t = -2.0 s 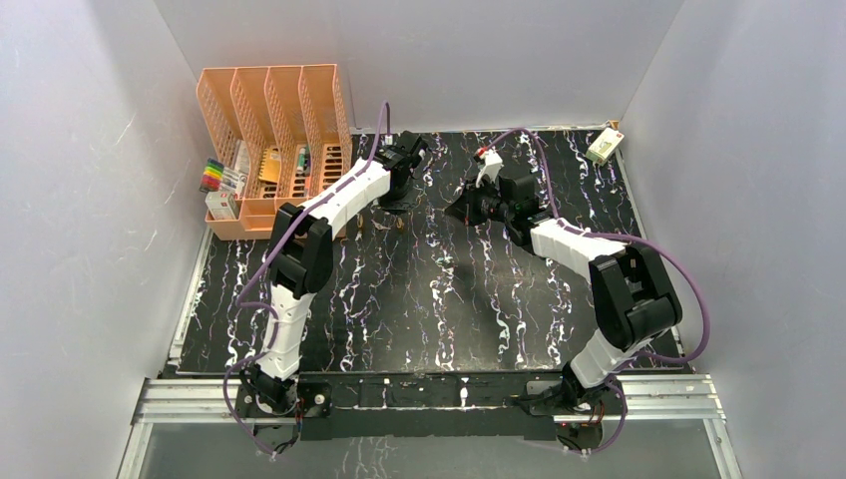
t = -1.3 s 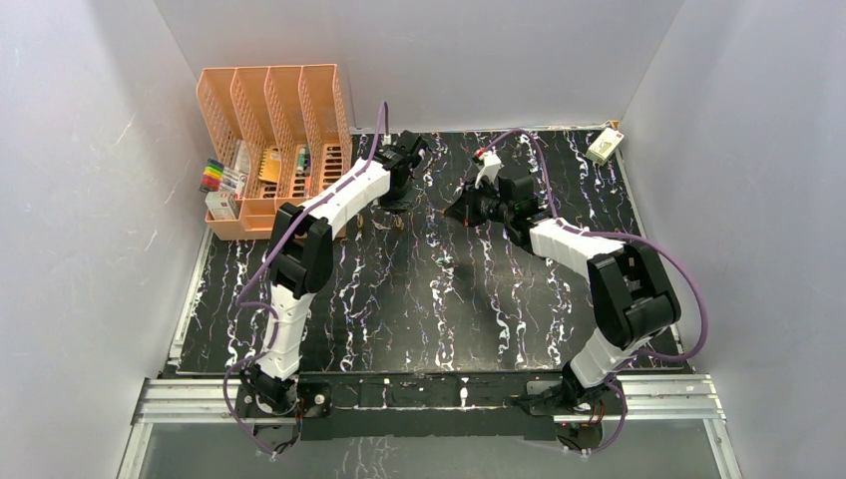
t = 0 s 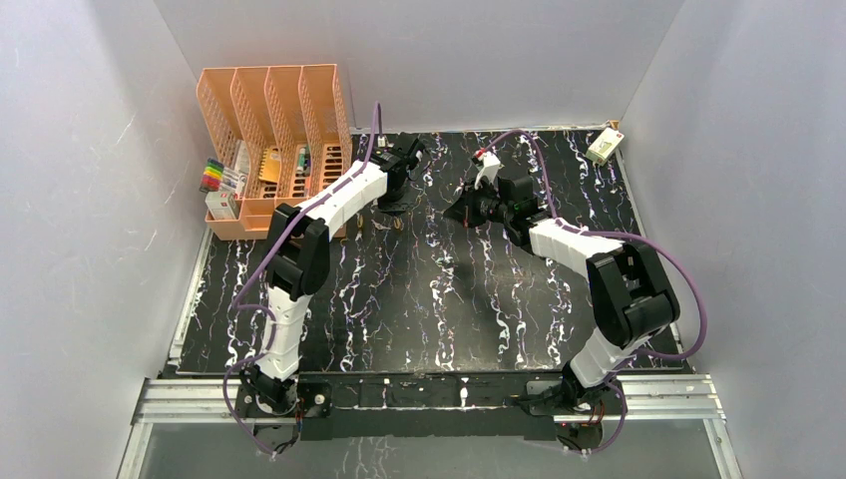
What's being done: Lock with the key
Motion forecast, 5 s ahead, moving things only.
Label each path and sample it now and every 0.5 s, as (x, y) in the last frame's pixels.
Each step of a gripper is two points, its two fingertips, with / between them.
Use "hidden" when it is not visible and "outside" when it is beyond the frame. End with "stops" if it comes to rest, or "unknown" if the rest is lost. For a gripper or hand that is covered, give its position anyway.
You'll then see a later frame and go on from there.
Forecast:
small brass padlock: (444, 212) (443, 213) (443, 215) (432, 226) (425, 229) (420, 229) stops
robot's left gripper: (393, 214)/(395, 214) (393, 216)/(395, 216) (389, 216)/(400, 215) (374, 204)/(393, 203) (327, 193)/(352, 186) (320, 202)/(345, 196) (312, 197)/(351, 186) (315, 194)/(351, 177) (307, 178)/(342, 155) (311, 180)/(346, 159) (313, 196)/(348, 176)
robot's right gripper: (445, 212)/(445, 212) (444, 214)/(444, 214) (444, 215)/(444, 215) (429, 224)/(429, 224) (420, 222)/(420, 222) (415, 222)/(415, 222) (414, 222)/(417, 221) (416, 224)/(431, 219) (497, 211)/(529, 218) (528, 227)/(560, 246) (545, 241)/(571, 264)

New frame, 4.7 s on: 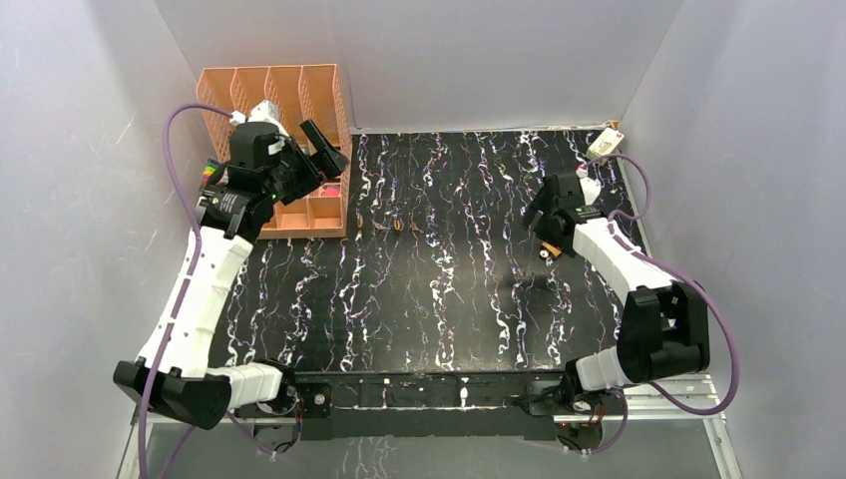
large brass padlock: (550, 247) (550, 247) (551, 246) (554, 246) (553, 246) (545, 247) (523, 250) (503, 255) (482, 261) stops
robot's left gripper: (311, 180)/(346, 159) (313, 195)/(348, 176) (316, 201)/(352, 183) (316, 203)/(352, 186) (315, 208)/(351, 191) (315, 210)/(351, 193) (320, 213)/(355, 197) (325, 218)/(360, 203) stops
robot's right gripper: (528, 227)/(560, 246) (545, 241)/(571, 264) (542, 235)/(567, 256) (550, 237)/(571, 253) (551, 237)/(569, 249) (550, 241)/(566, 250) (489, 245)/(506, 243) (461, 258)/(482, 246) (459, 258)/(481, 245) (462, 266)/(486, 253) (463, 266)/(484, 255)

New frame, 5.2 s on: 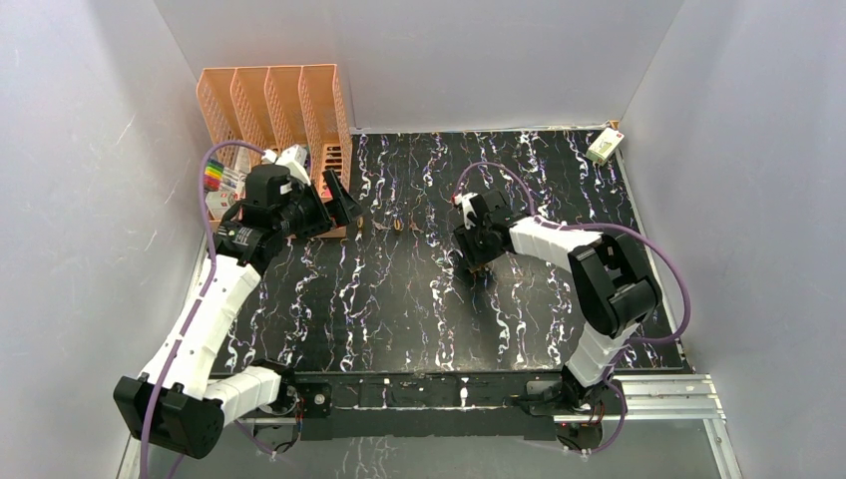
large brass padlock: (476, 263) (430, 258) (428, 258) (428, 258) (430, 258) (431, 258) (429, 259) (423, 255) (422, 228) stops
robot's left gripper: (330, 221)/(363, 209) (356, 224)/(383, 228) (388, 239)/(398, 244) (406, 253)/(413, 256) (410, 253)/(413, 255) (412, 256)/(412, 257) (411, 265)/(411, 265) (407, 240)/(408, 241) (407, 221)/(407, 222) (406, 218)/(406, 219) (408, 225)/(408, 226)
robot's right gripper: (466, 265)/(480, 258) (431, 261)/(439, 253) (427, 265)/(430, 256) (427, 265)/(430, 257) (427, 264)/(431, 255) (429, 263)/(433, 255) (426, 270)/(429, 255) (431, 261)/(435, 232) (432, 258)/(439, 221) (428, 246)/(432, 215) (423, 231)/(423, 227)

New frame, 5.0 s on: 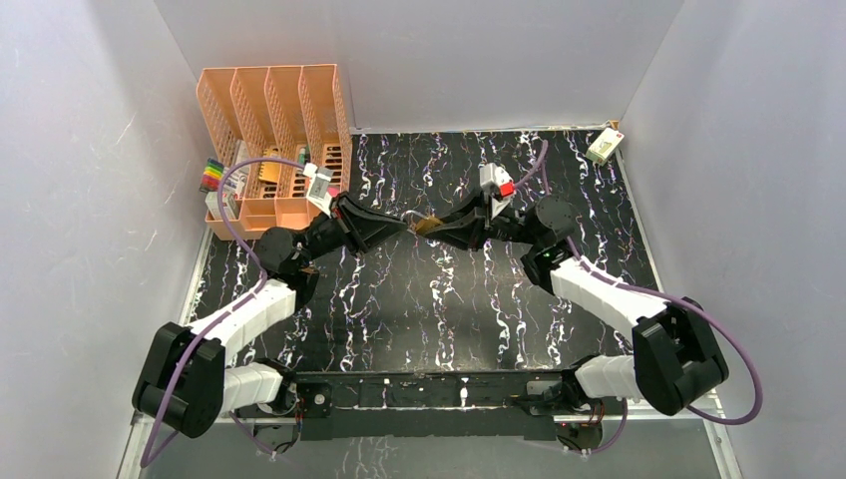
robot's left gripper: (407, 222)/(407, 223) (410, 223)/(409, 239) (408, 222)/(408, 237) (412, 233)/(411, 243) (409, 233)/(411, 241) (410, 239)/(410, 240) (405, 223)/(406, 224) (401, 215)/(401, 216) (400, 213)/(400, 214) (400, 209)/(400, 211) (399, 203)/(401, 216)
robot's right gripper: (423, 230)/(424, 225) (422, 230)/(422, 224) (424, 238)/(423, 233) (426, 244)/(426, 239) (425, 243)/(424, 239) (425, 244)/(424, 239) (439, 233)/(437, 207) (437, 225)/(436, 197) (435, 219)/(433, 192) (425, 225)/(422, 203) (419, 216)/(418, 210)

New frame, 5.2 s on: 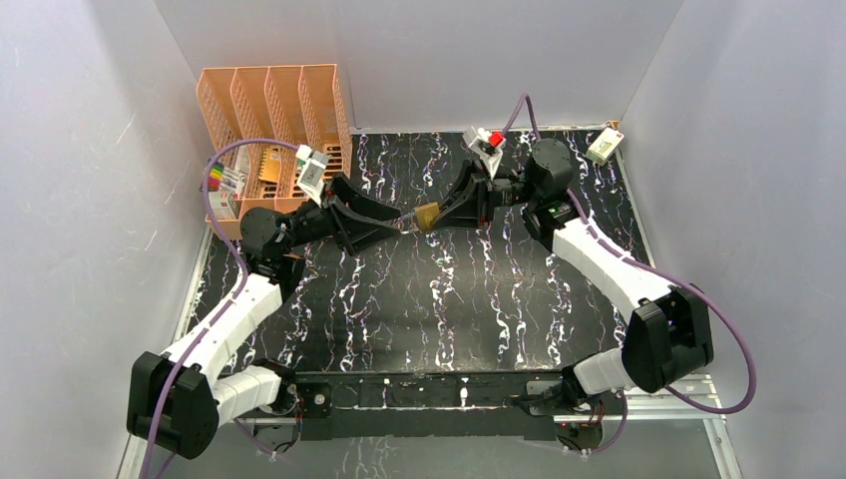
large brass padlock: (422, 218) (422, 220) (423, 220) (422, 217) (421, 213) (414, 211) (408, 208) (403, 206) (400, 207) (399, 210) (392, 221)
robot's left gripper: (400, 212)/(400, 228) (403, 227)/(402, 234) (402, 230)/(402, 232) (403, 227)/(402, 229) (402, 222)/(402, 224) (399, 218)/(399, 219) (396, 216)/(396, 217) (396, 221)/(396, 222) (396, 223)/(396, 224) (393, 221)/(393, 222) (385, 211)/(386, 212)
robot's right gripper: (429, 223)/(427, 217) (430, 222)/(428, 217) (431, 223)/(428, 218) (431, 222)/(428, 217) (428, 218)/(426, 213) (421, 214)/(420, 210) (411, 213)/(410, 208) (401, 210)/(401, 206) (401, 214)/(400, 209) (400, 218)/(400, 213) (393, 222)/(393, 218)

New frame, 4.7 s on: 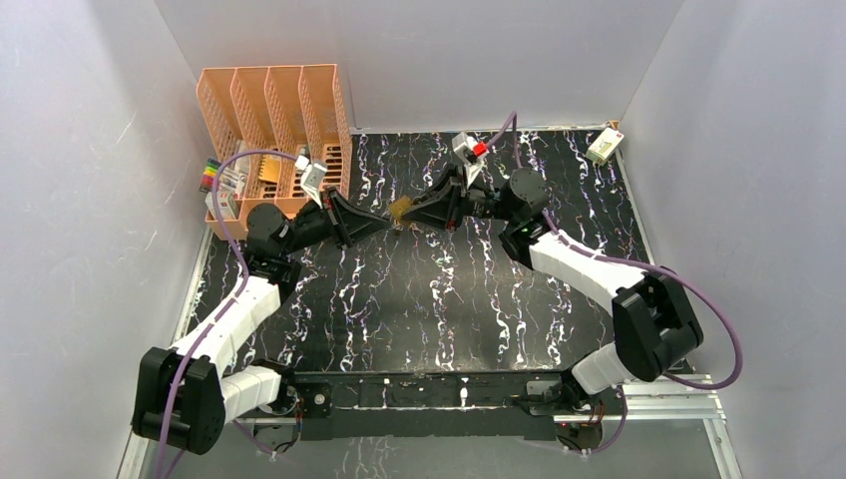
large brass padlock: (398, 210) (387, 229) (382, 243) (382, 232) (378, 224) stops
robot's left gripper: (391, 220)/(392, 221) (385, 207)/(385, 208) (391, 217)/(391, 218) (380, 210)/(381, 211) (370, 198)/(371, 199) (371, 201)/(372, 202) stops
robot's right gripper: (399, 217)/(399, 212) (389, 235)/(389, 231) (378, 268)/(377, 264) (395, 265)/(394, 262) (405, 279)/(404, 279) (409, 264)/(408, 240) (401, 253)/(402, 231) (393, 246)/(393, 232) (388, 242)/(388, 237) stops

